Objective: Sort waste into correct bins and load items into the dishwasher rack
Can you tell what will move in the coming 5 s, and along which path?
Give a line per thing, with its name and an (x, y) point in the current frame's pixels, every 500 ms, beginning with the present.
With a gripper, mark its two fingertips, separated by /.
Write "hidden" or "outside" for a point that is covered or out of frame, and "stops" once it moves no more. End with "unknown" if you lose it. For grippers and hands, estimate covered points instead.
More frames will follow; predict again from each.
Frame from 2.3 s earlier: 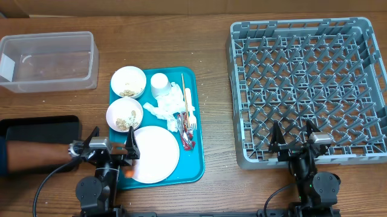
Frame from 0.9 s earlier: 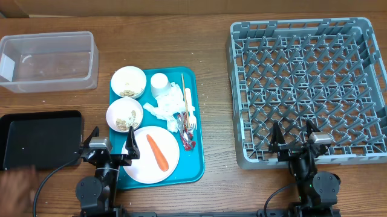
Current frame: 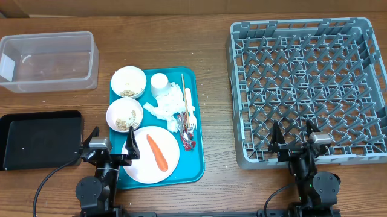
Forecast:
orange carrot: (158, 153) (158, 153) (158, 153) (158, 153) (158, 153) (158, 153) (158, 153) (158, 153) (158, 154) (110, 148) (52, 142)
robot's left gripper: (98, 128)/(130, 127) (98, 128)/(130, 127) (98, 128)/(130, 127) (98, 128)/(130, 127) (98, 128)/(130, 127) (113, 124)/(143, 131) (127, 145)/(151, 129) (144, 160)/(165, 142) (148, 161)/(166, 149) (153, 155)/(156, 153) (46, 149)/(48, 144)
robot's right gripper: (276, 123)/(307, 121) (277, 122)/(308, 120) (256, 135)/(284, 121) (260, 132)/(288, 120) stops

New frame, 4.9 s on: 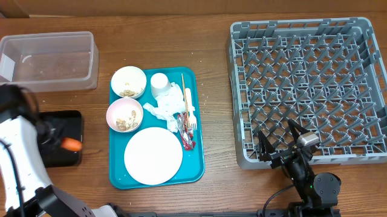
orange carrot: (62, 142) (39, 136) (43, 128) (41, 125) (41, 125) (41, 125) (41, 125) (41, 125) hidden hidden (41, 125)
pink bowl: (125, 115) (125, 115) (125, 115) (125, 115) (125, 115) (125, 115) (123, 120) (121, 118) (98, 112) (65, 112) (53, 120)
robot's left gripper: (68, 141)/(70, 137) (38, 153)/(42, 134) (57, 133)/(64, 114) (116, 112)/(135, 101) (133, 115)/(153, 110) (131, 123)/(146, 120) (137, 124)/(143, 123) (139, 119)/(139, 119) (123, 95)/(124, 95) (69, 98)/(69, 98) (58, 106)/(58, 106)

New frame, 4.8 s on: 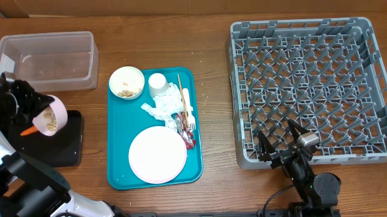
pink bowl: (50, 116) (57, 126) (49, 119) (39, 123) (33, 122) (32, 122) (39, 124) (39, 122) (36, 119) (38, 117) (50, 116)
robot's left gripper: (54, 99)/(54, 99) (54, 113)/(54, 113) (44, 109)/(44, 109) (32, 114)/(32, 113) (24, 114)/(24, 114) (24, 114)/(24, 114) (30, 117)/(30, 116) (30, 115)/(30, 115) (29, 114)/(29, 114) (29, 113)/(29, 113) (40, 111)/(40, 111)

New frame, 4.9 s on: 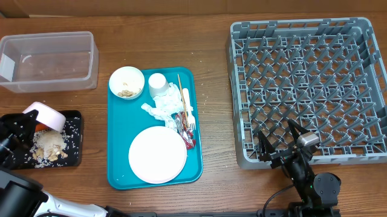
pink bowl: (45, 117) (72, 112) (114, 115) (126, 112) (129, 115) stops
robot's left gripper: (37, 111)/(37, 111) (68, 103)/(68, 103) (122, 104)/(122, 104) (142, 105)/(142, 105) (146, 107)/(146, 107) (140, 112)/(149, 109) (112, 72)/(127, 64) (136, 77)/(151, 69) (133, 82)/(147, 73) (135, 83)/(147, 73) (138, 82)/(143, 78)

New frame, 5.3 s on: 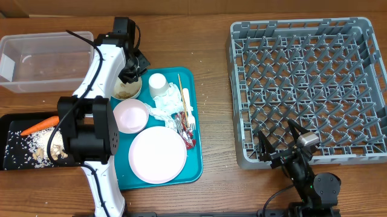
white bowl: (125, 84) (124, 85) (122, 87) (121, 86) (116, 79) (101, 75) (66, 92) (50, 113) (49, 122) (54, 118) (56, 117)
robot's left gripper: (138, 76)/(141, 74) (134, 84)/(142, 78) (137, 82)/(140, 80) (137, 80)/(137, 80) (133, 63)/(133, 63) (116, 61)/(116, 61) (72, 67)/(72, 66) (46, 96)/(46, 96) (53, 109)/(53, 109) (52, 108)/(52, 107) (53, 105)/(53, 105)

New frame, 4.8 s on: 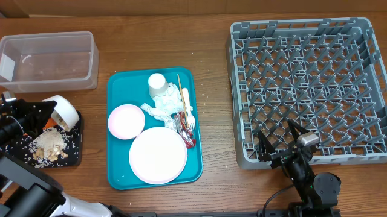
white bowl: (61, 113) (47, 122) (56, 119) (57, 118) (56, 119) (56, 119) (64, 112) (86, 97) (107, 82) (120, 80) (125, 83)
robot's left gripper: (56, 103)/(56, 103) (41, 114)/(41, 114) (45, 113)/(45, 113) (45, 111)/(45, 111) (43, 113)/(42, 113) (44, 114)/(44, 114) (42, 105)/(42, 105) (99, 70)/(99, 70) (114, 56)/(114, 56) (143, 71)/(143, 71) (137, 77)/(137, 77)

